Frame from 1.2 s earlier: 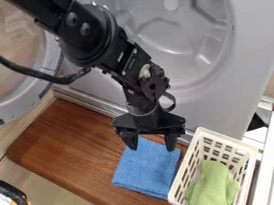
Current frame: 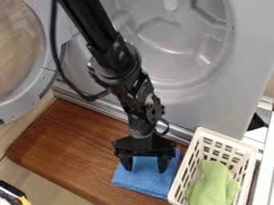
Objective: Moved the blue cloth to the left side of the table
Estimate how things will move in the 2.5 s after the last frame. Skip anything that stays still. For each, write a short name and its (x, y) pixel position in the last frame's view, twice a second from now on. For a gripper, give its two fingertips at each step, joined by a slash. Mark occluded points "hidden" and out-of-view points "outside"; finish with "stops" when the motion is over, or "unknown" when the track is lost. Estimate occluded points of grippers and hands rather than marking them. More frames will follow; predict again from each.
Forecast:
blue folded cloth: (148, 167) (146, 167) (132, 161) (108, 149) (90, 139) (93, 143)
black robot gripper: (129, 171)/(162, 172) (129, 176)/(160, 178) (115, 170)/(144, 170) (92, 158)/(120, 156) (74, 148)/(102, 143) (78, 150)/(107, 146)

